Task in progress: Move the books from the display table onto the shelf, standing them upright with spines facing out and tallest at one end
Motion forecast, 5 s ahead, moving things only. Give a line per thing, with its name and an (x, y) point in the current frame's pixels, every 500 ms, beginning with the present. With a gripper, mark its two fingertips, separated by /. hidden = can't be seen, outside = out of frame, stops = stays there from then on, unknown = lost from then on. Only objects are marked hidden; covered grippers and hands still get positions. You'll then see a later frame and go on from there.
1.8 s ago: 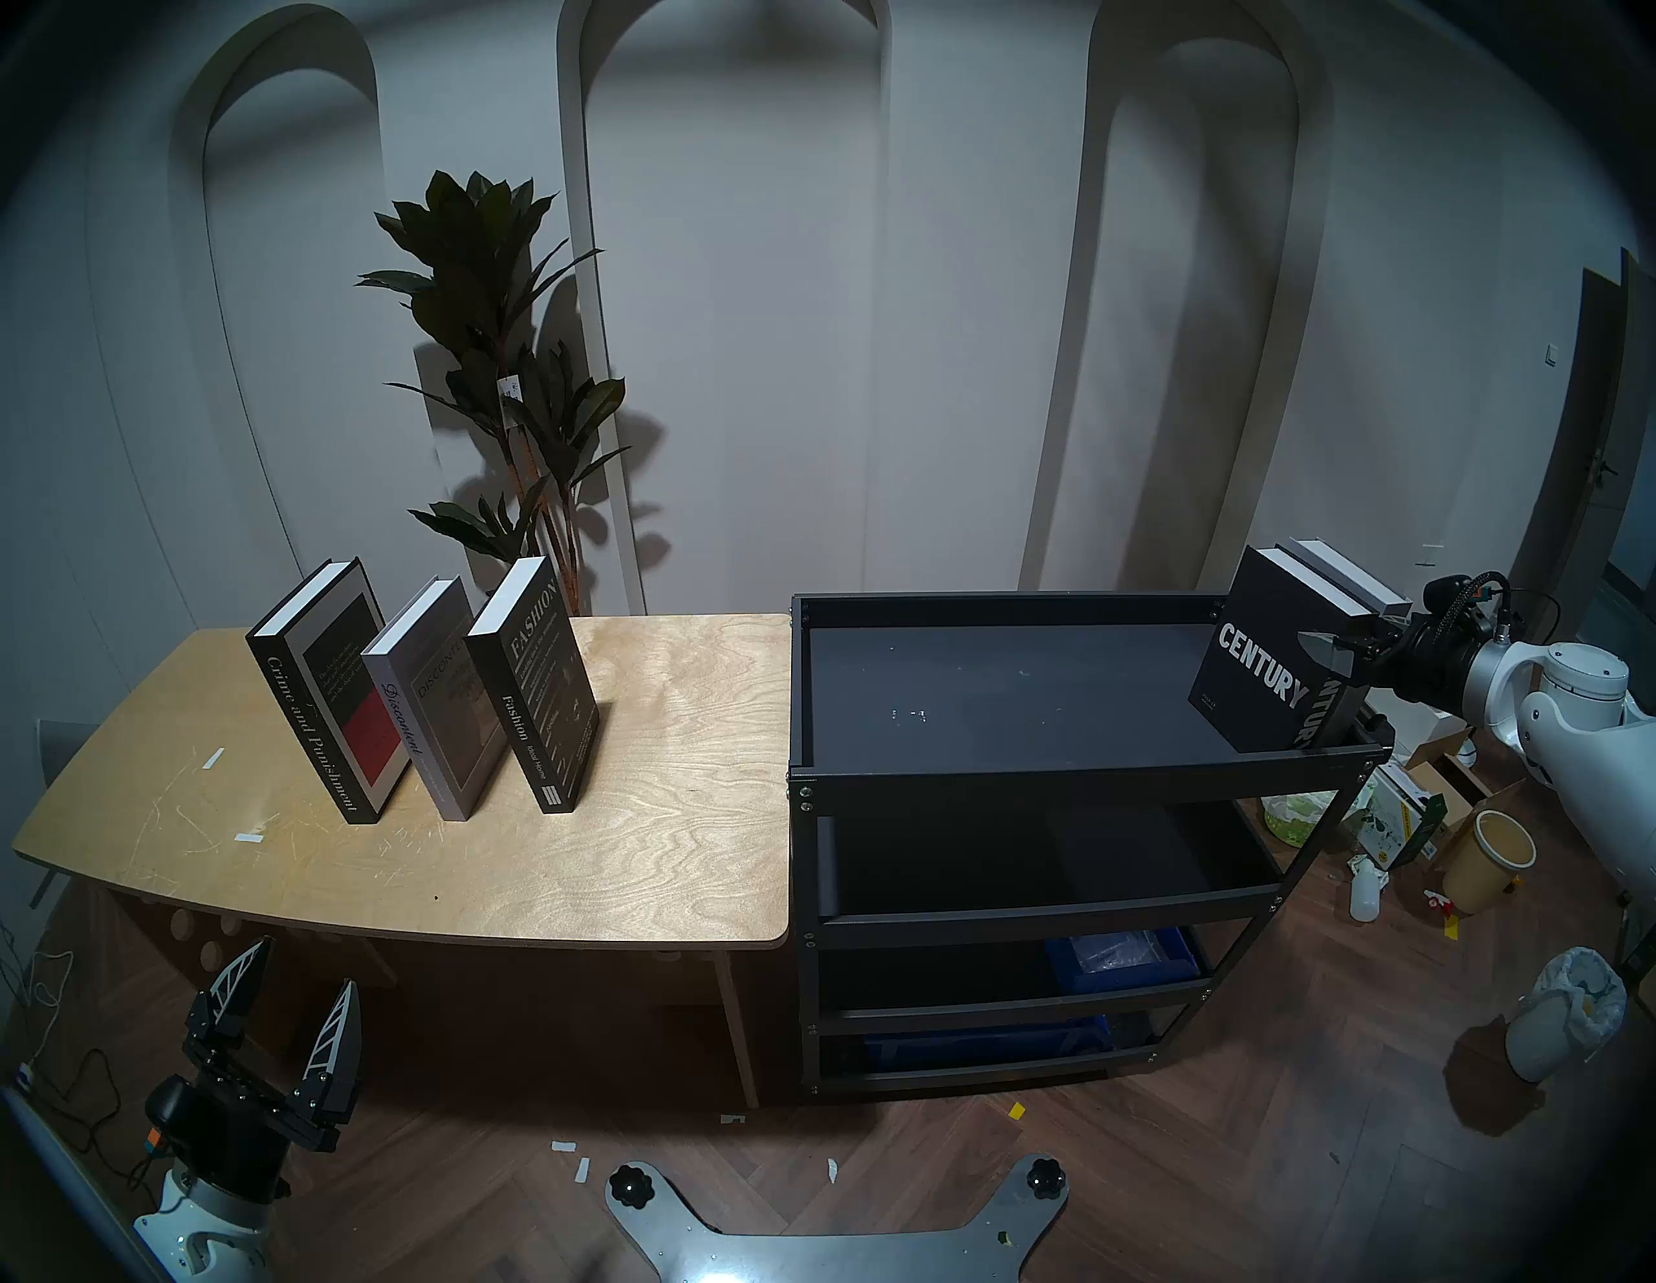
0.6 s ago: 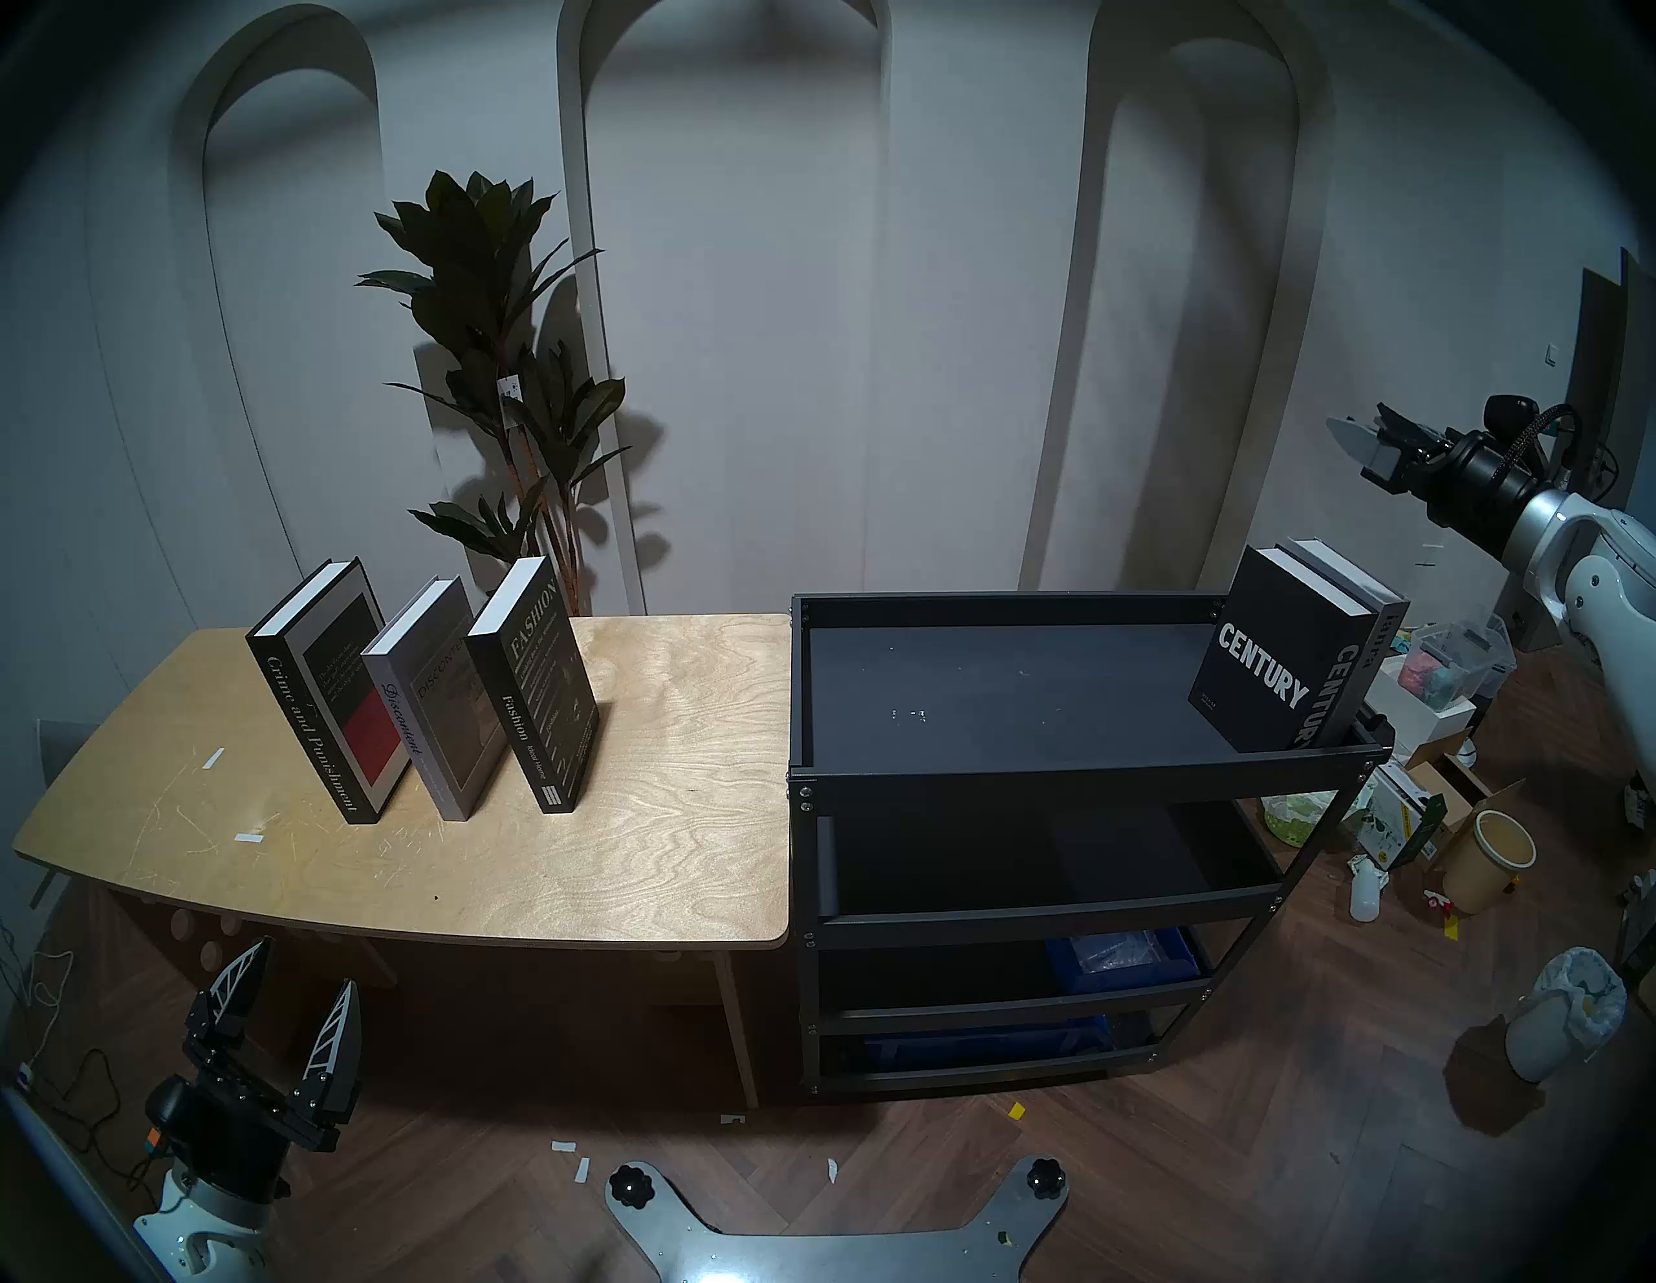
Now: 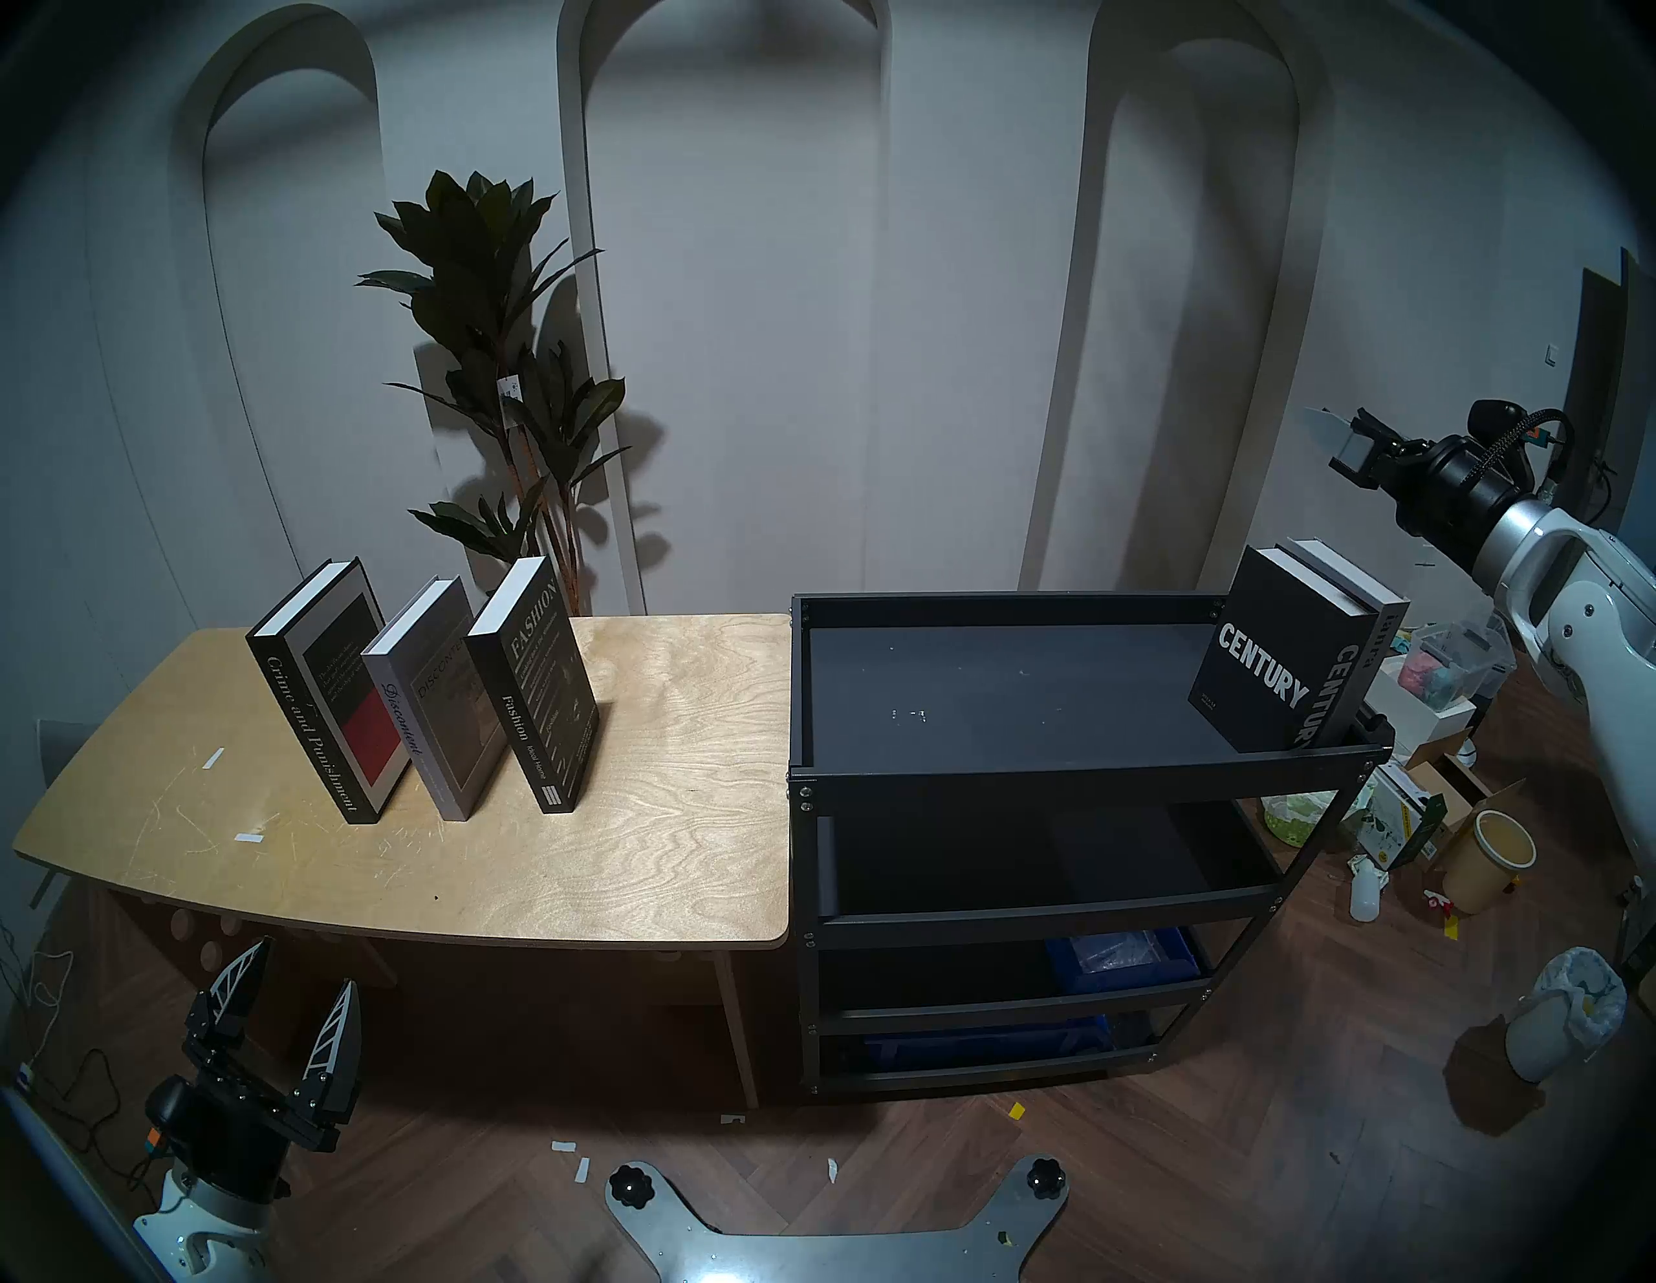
robot's left gripper: (265, 952)/(341, 994) (265, 952)/(341, 994) (265, 952)/(341, 994) (265, 952)/(341, 994) (265, 952)/(341, 994) (265, 952)/(341, 994) (265, 954)/(340, 995) (265, 954)/(340, 995) (281, 932)/(358, 977) (315, 859)/(395, 919) (397, 806)/(477, 877)
robot's right gripper: (1339, 418)/(1289, 408) (1352, 438)/(1300, 422) (1352, 451)/(1300, 434) (1362, 451)/(1313, 435) (1372, 437)/(1321, 424) (1403, 437)/(1347, 414) (1284, 452)/(1228, 439) (1081, 551)/(1023, 555) (977, 672)/(911, 680) (917, 705)/(843, 715) (895, 674)/(815, 683)

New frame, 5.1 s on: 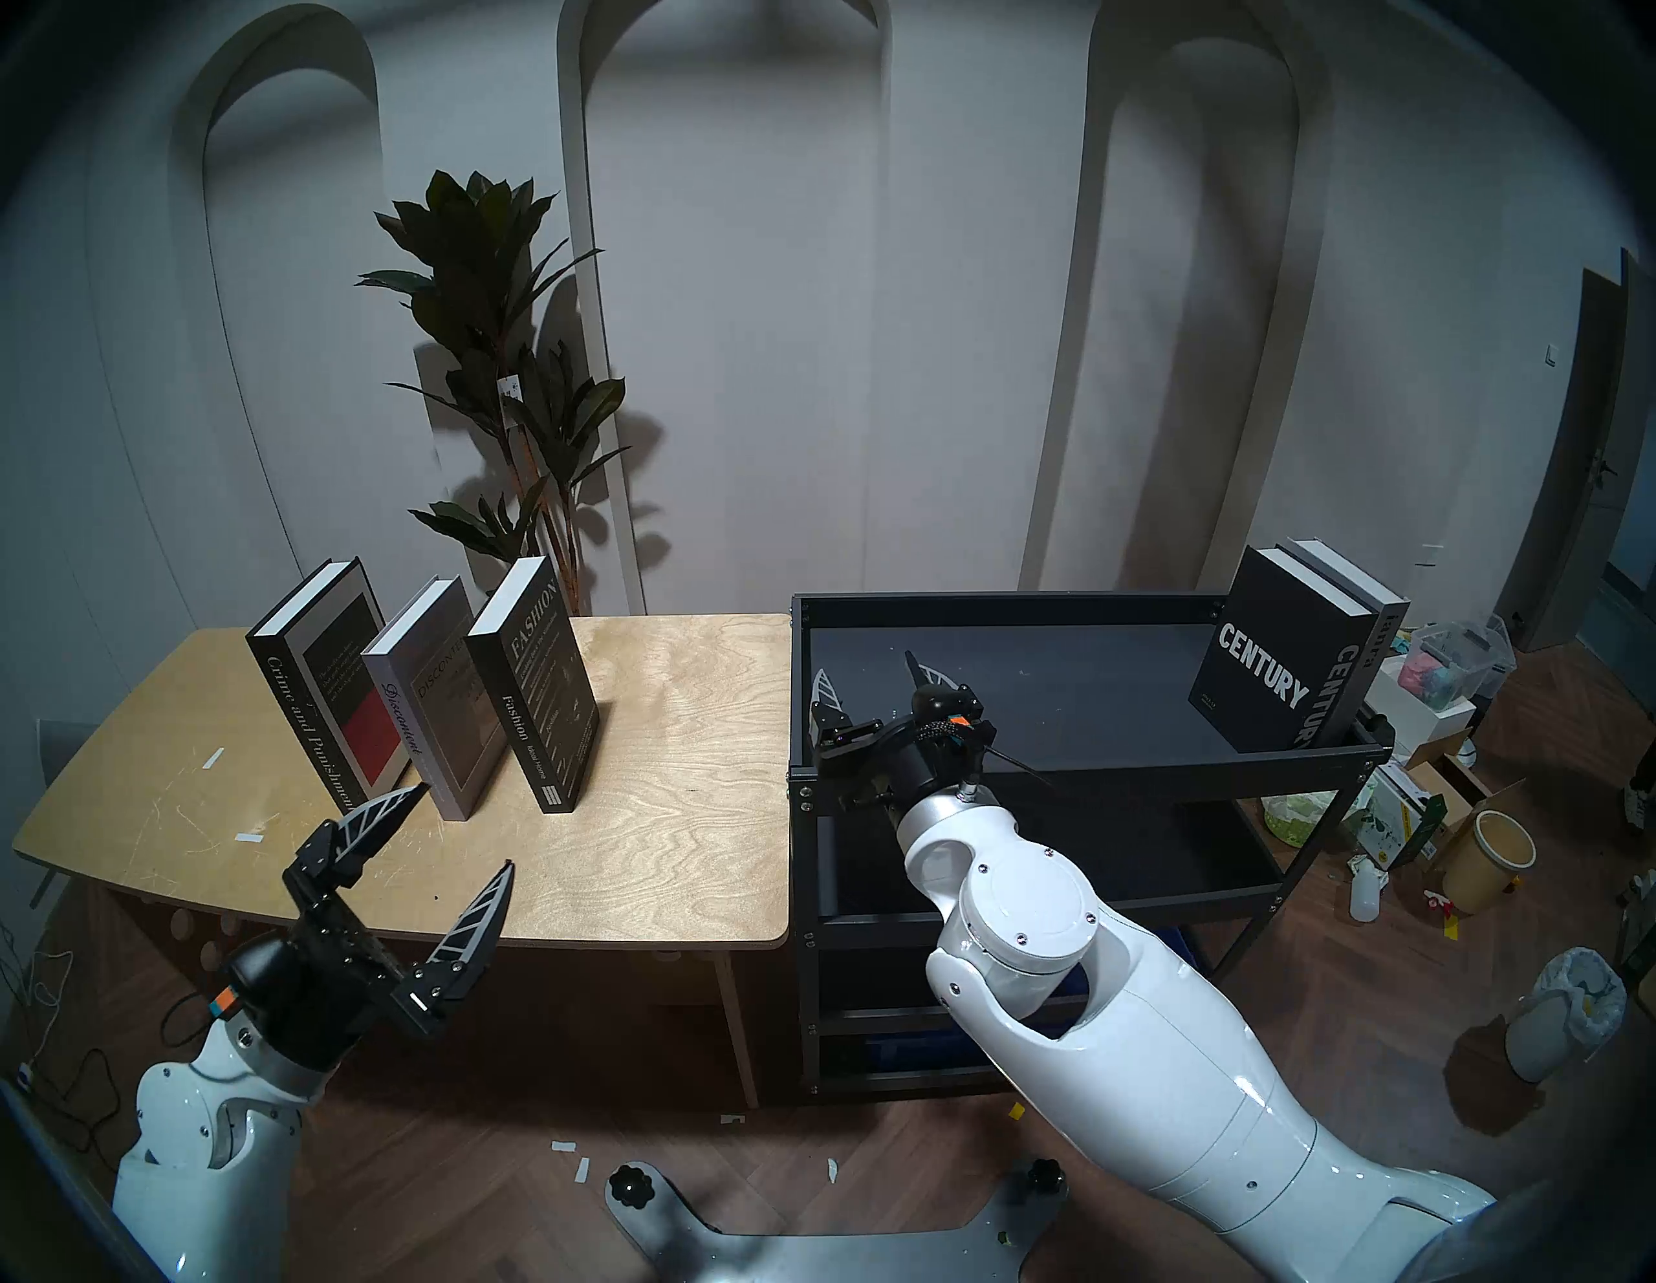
lavender-grey hardcover book: (440, 698) (440, 698) (440, 698) (440, 698) (440, 698) (440, 698) (440, 698) (440, 698) (440, 698) (436, 682) (431, 660)
robot's left gripper: (416, 799)/(495, 873) (499, 745)/(575, 815) (455, 712)/(533, 757) (380, 695)/(459, 716) (352, 673)/(433, 689) (319, 690)/(398, 700) (315, 691)/(390, 698) (332, 682)/(404, 690) (350, 667)/(419, 676) (370, 648)/(400, 651) (376, 624)/(392, 628)
robot's right gripper: (894, 668)/(814, 678) (899, 636)/(814, 642) (911, 631)/(825, 633) stops

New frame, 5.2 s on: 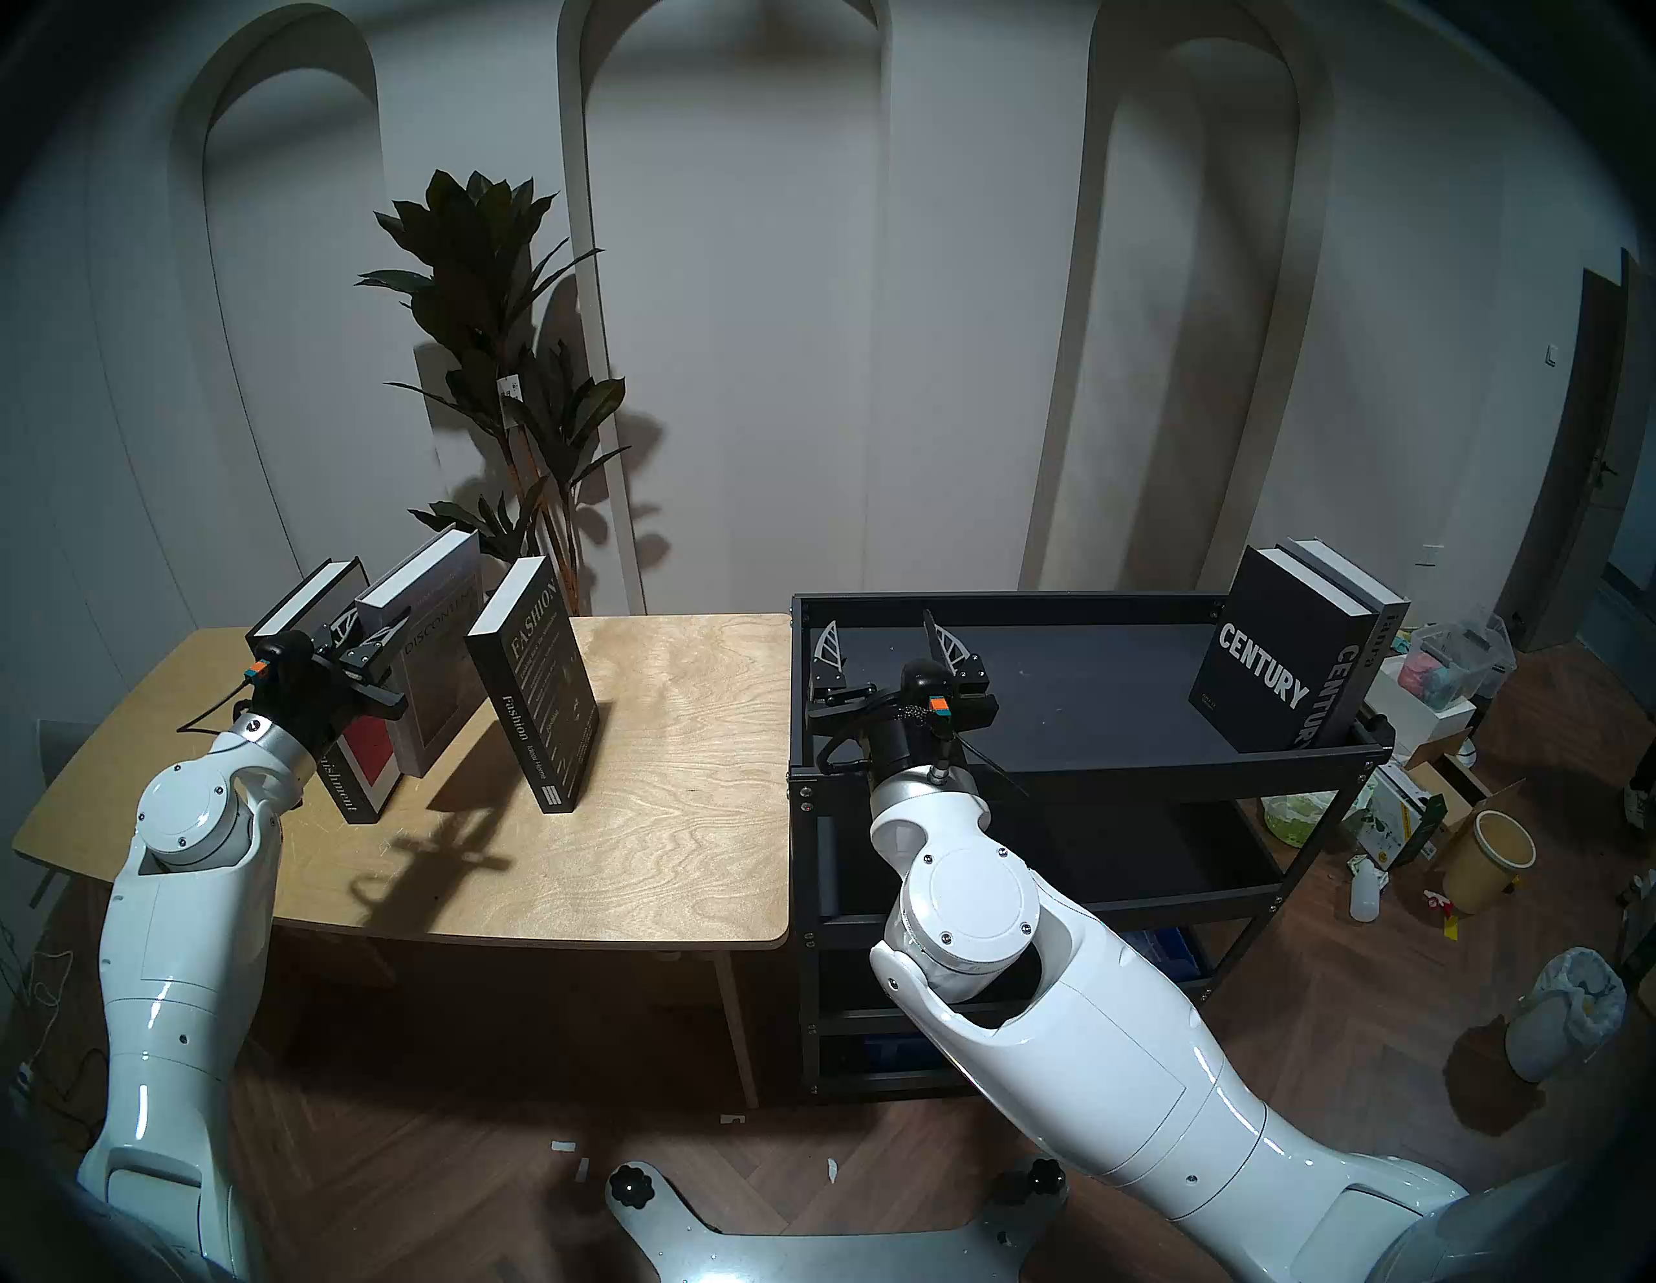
lavender-grey hardcover book: (430, 652) (408, 568) (405, 453) (440, 336) (539, 323) (594, 402) (613, 427) (636, 441) (649, 457) (662, 472) (680, 455)
robot's left gripper: (376, 610)/(392, 616) (349, 530)/(367, 536) (335, 418)/(355, 425) (356, 261)/(378, 267) (451, 218)/(473, 219) (537, 318)/(560, 316) (541, 339)/(564, 332) (593, 355)/(616, 349) (616, 389)/(639, 384) (627, 410)/(650, 406) (645, 385)/(668, 382)
robot's right gripper: (912, 624)/(826, 626) (912, 625)/(826, 626) (912, 625)/(826, 626) (912, 625)/(826, 627) (912, 625)/(826, 627) (907, 619)/(821, 621) (851, 603)/(766, 605) (759, 575)/(674, 584) (699, 567)/(616, 581) (696, 565)/(616, 578) (698, 523)/(616, 528)

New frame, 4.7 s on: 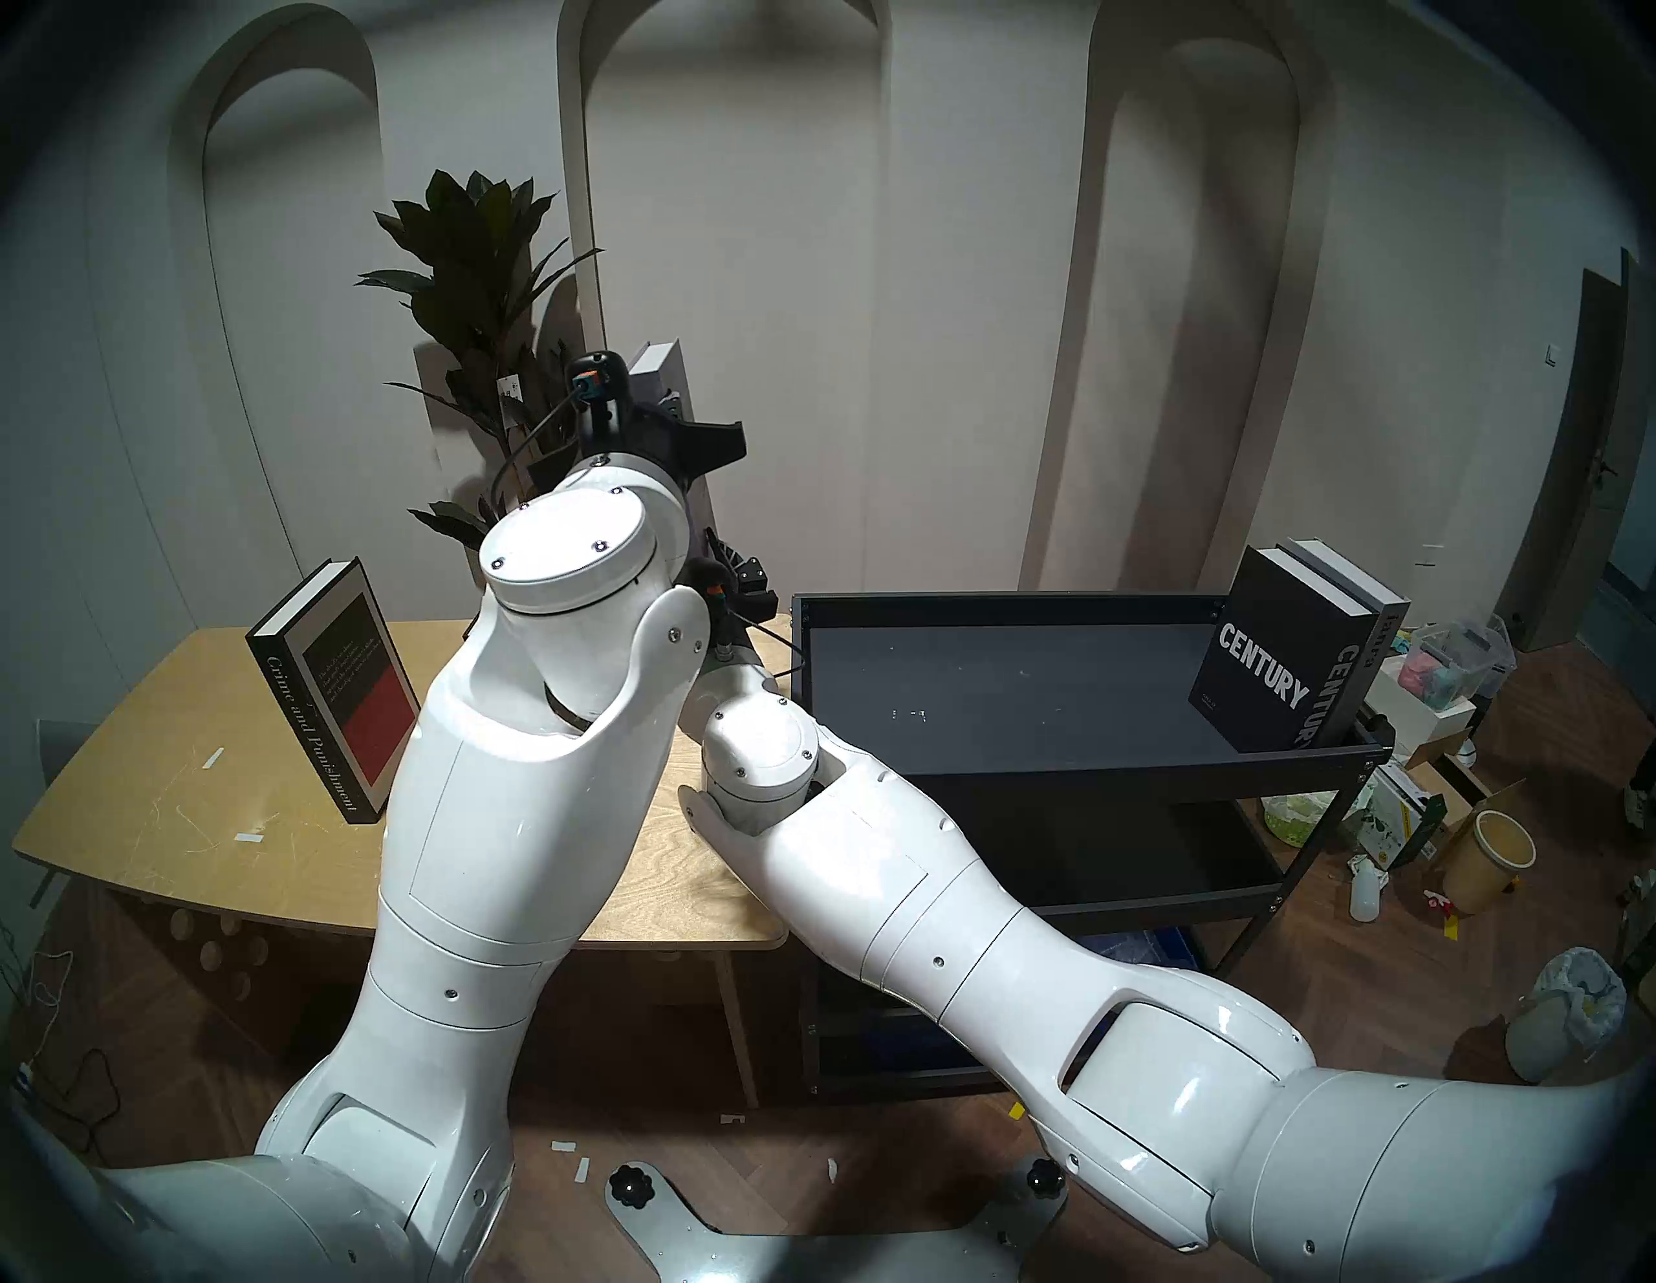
lavender-grey hardcover book: (668, 479) (688, 440) (675, 429) (668, 416) (663, 402) (657, 388) (709, 383) (831, 383) (920, 386) (1000, 397) (1066, 436)
robot's left gripper: (629, 402)/(652, 398) (656, 379)/(680, 376) (648, 361)/(672, 358) (661, 374)/(684, 370) (657, 315)/(756, 286) (685, 139)/(802, 89) (576, 73)/(700, 24) (507, 287)/(615, 283) (431, 460)/(526, 472) (375, 527)/(468, 543) (352, 575)/(444, 595)
robot's right gripper: (693, 546)/(611, 557) (702, 514)/(622, 517) (670, 500)/(589, 505) (631, 515)/(591, 520) (628, 472)/(595, 476) (658, 479)/(628, 486) (716, 456)/(686, 462) (827, 456)/(798, 460) (917, 442)/(888, 443) (981, 475)/(953, 476) (1039, 494)/(1012, 494)

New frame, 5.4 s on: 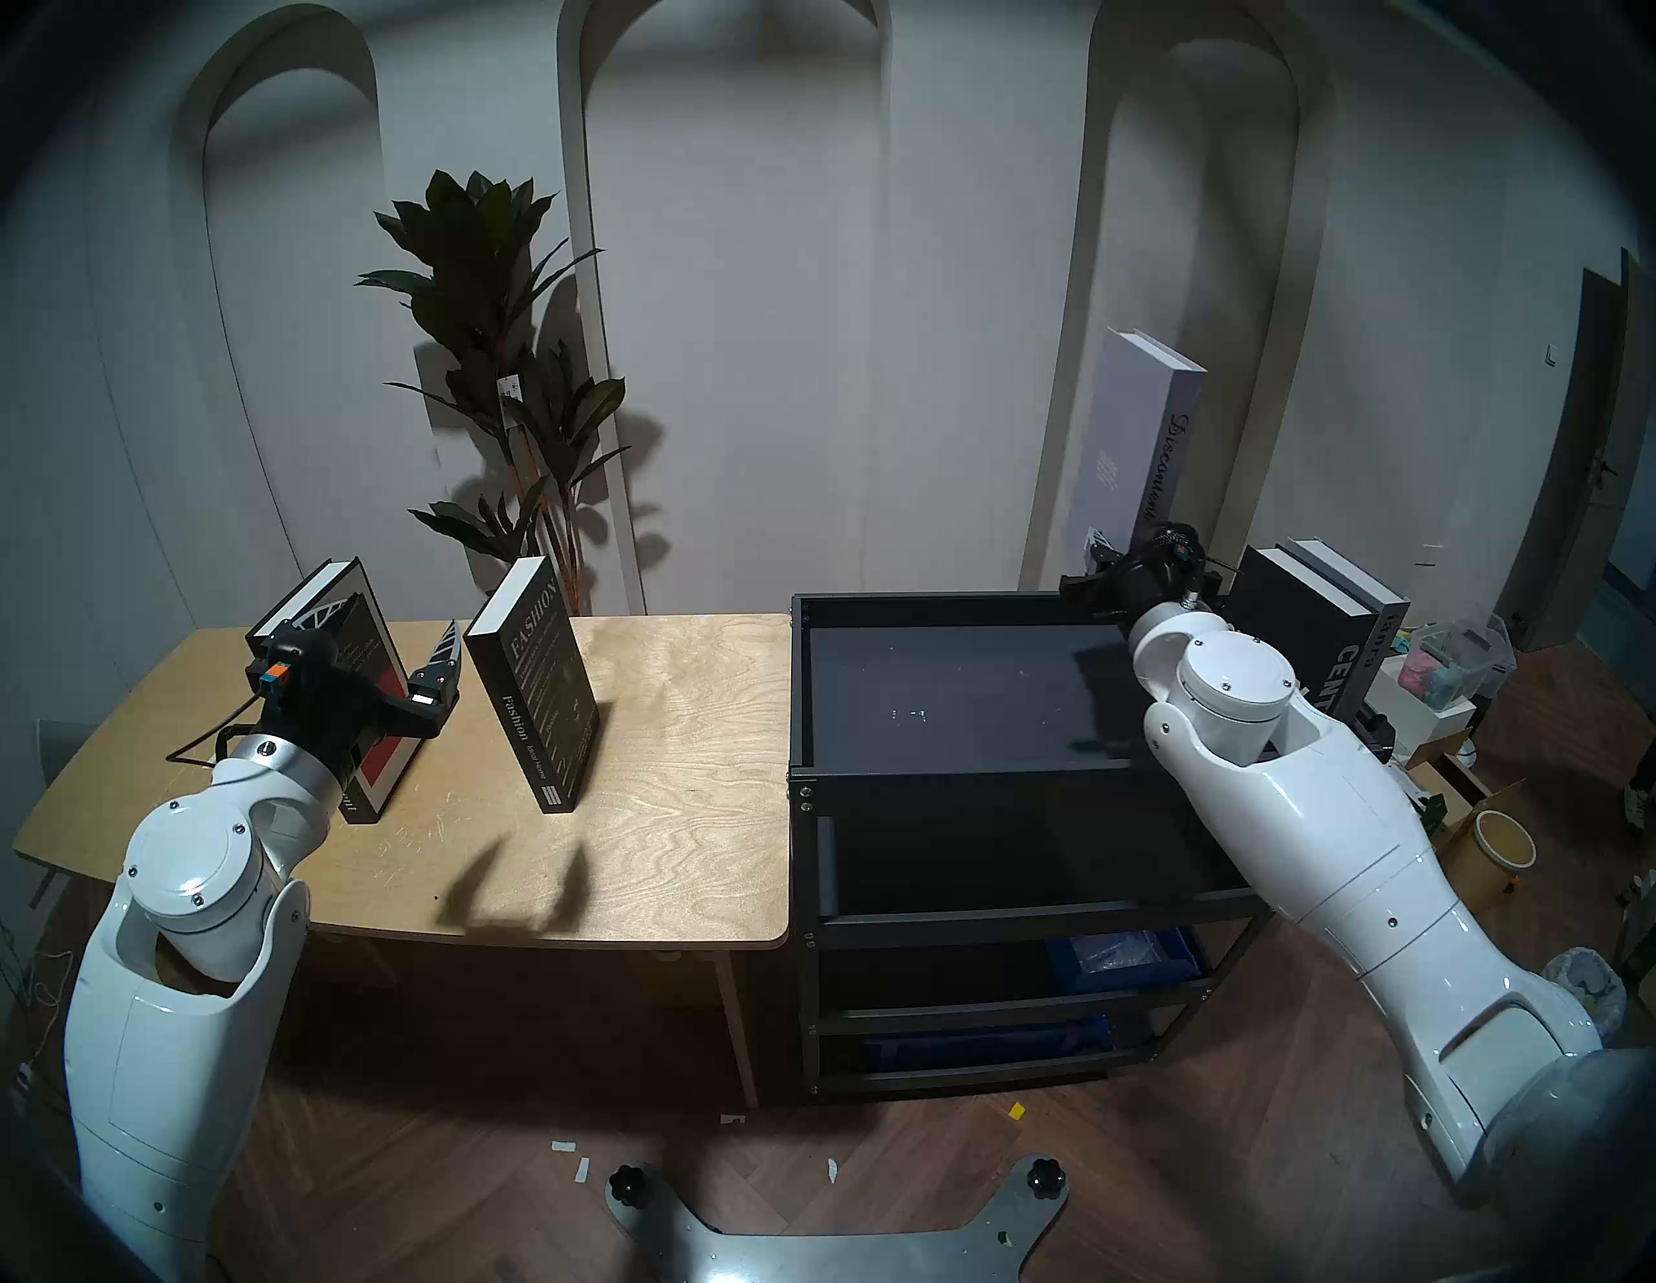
lavender-grey hardcover book: (1128, 466) (1163, 526) (1167, 547) (1148, 535) (1160, 560) (1188, 590) (1170, 616) (1176, 623) (1182, 629) stops
robot's left gripper: (351, 605)/(443, 627) (344, 618)/(438, 645) (341, 634)/(437, 664) (333, 636)/(434, 668) (332, 636)/(435, 668) (351, 636)/(454, 670) (352, 635)/(457, 670) (352, 644)/(456, 679) (351, 639)/(454, 675) (354, 629)/(457, 666) (370, 630)/(472, 669)
robot's right gripper: (1107, 529)/(1079, 529) (1144, 591)/(1118, 593) (1157, 598)/(1133, 604) (1140, 588)/(1116, 594) (1143, 615)/(1119, 620) (1177, 639)/(1155, 644) (1160, 670)/(1138, 675) (1157, 672)/(1135, 677) (1160, 676)/(1138, 680) (1171, 679)/(1145, 683) (1183, 669)/(1125, 680)

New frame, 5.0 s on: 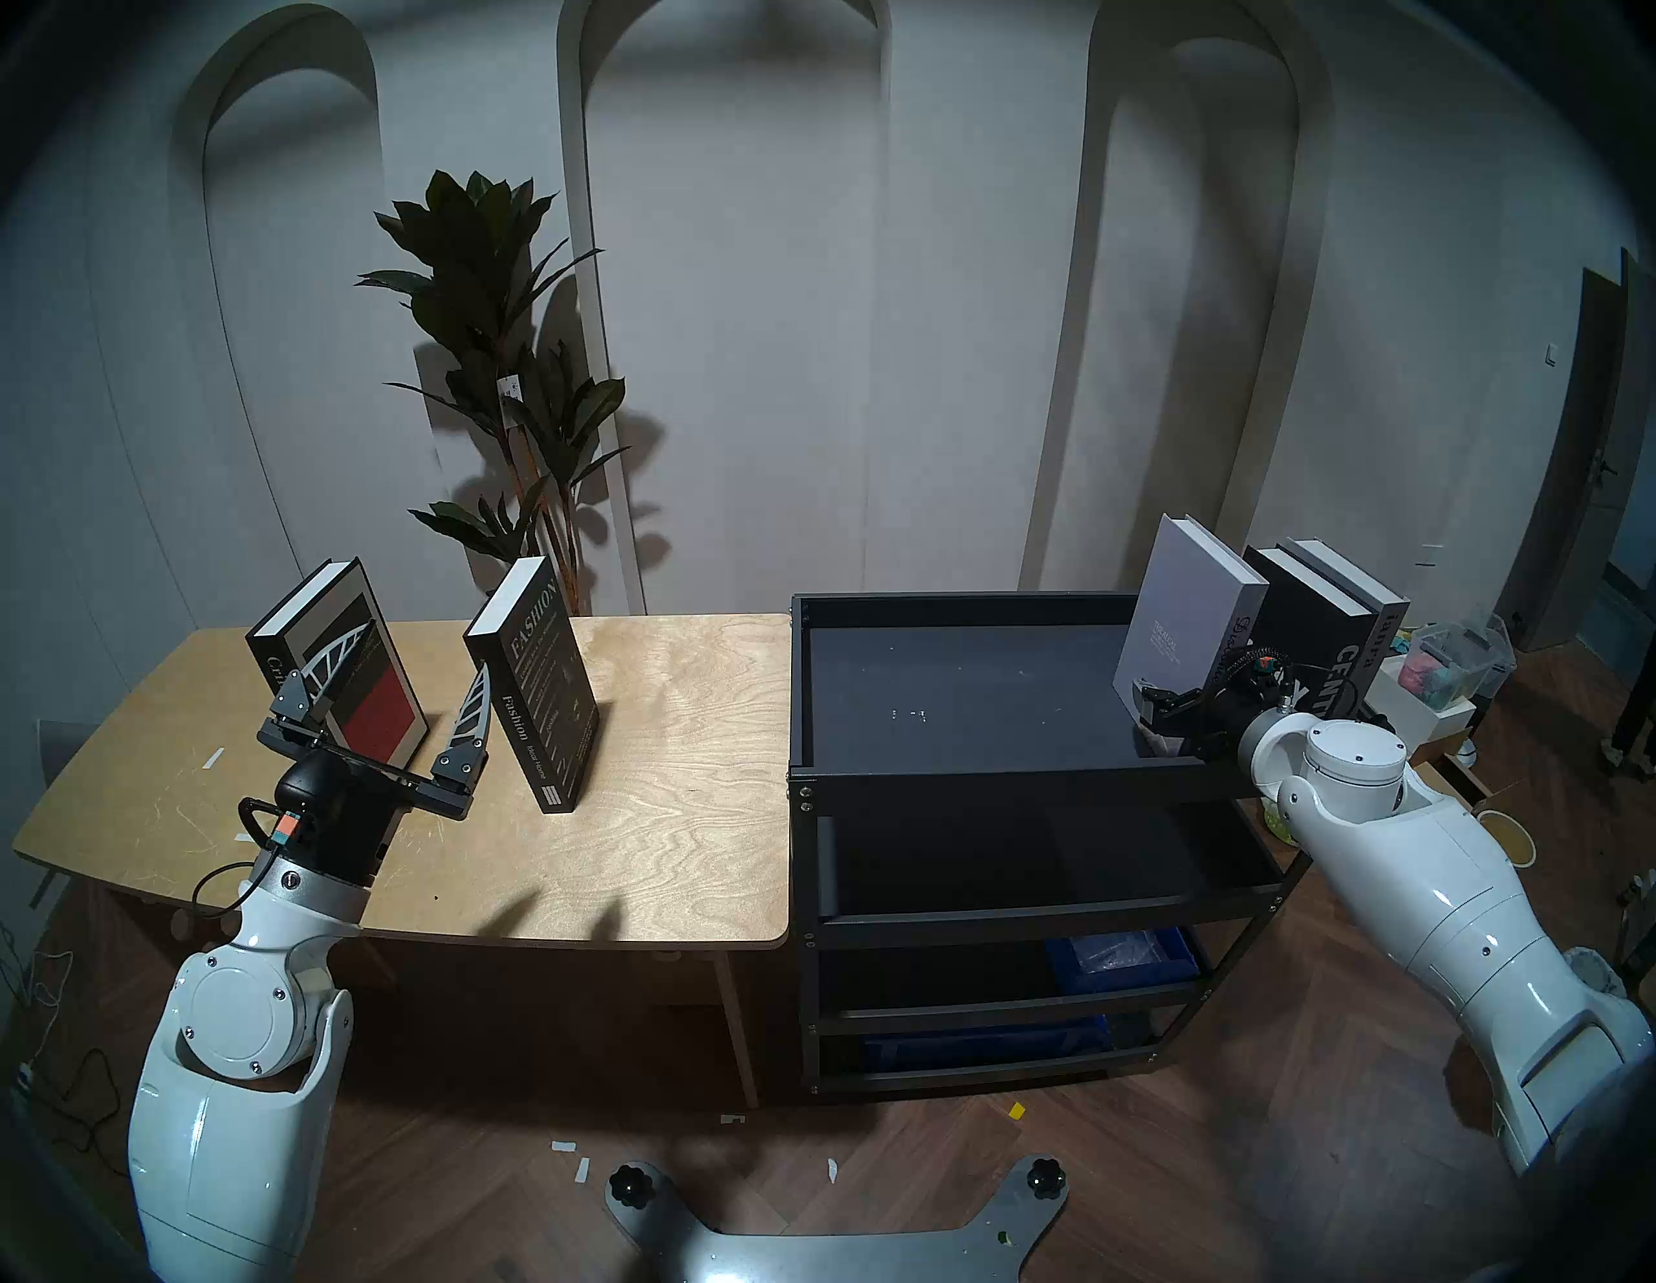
robot's left gripper: (370, 630)/(472, 669) (376, 632)/(478, 669) (377, 627)/(479, 664) (315, 643)/(418, 679) (246, 718)/(343, 759) (228, 719)/(323, 761) (262, 680)/(355, 718) (218, 668)/(308, 702) (198, 693)/(286, 724) (177, 718)/(263, 746) (159, 729)/(244, 757)
robot's right gripper: (1183, 669)/(1125, 680) (1202, 568)/(1140, 577) (1256, 464)/(1188, 468) (1158, 437)/(1092, 439) (1057, 521)/(988, 518) (975, 612)/(896, 611) (886, 651)/(806, 657) (779, 658)/(697, 671) (664, 669)/(578, 694) (610, 652)/(524, 680) (573, 645)/(482, 667)

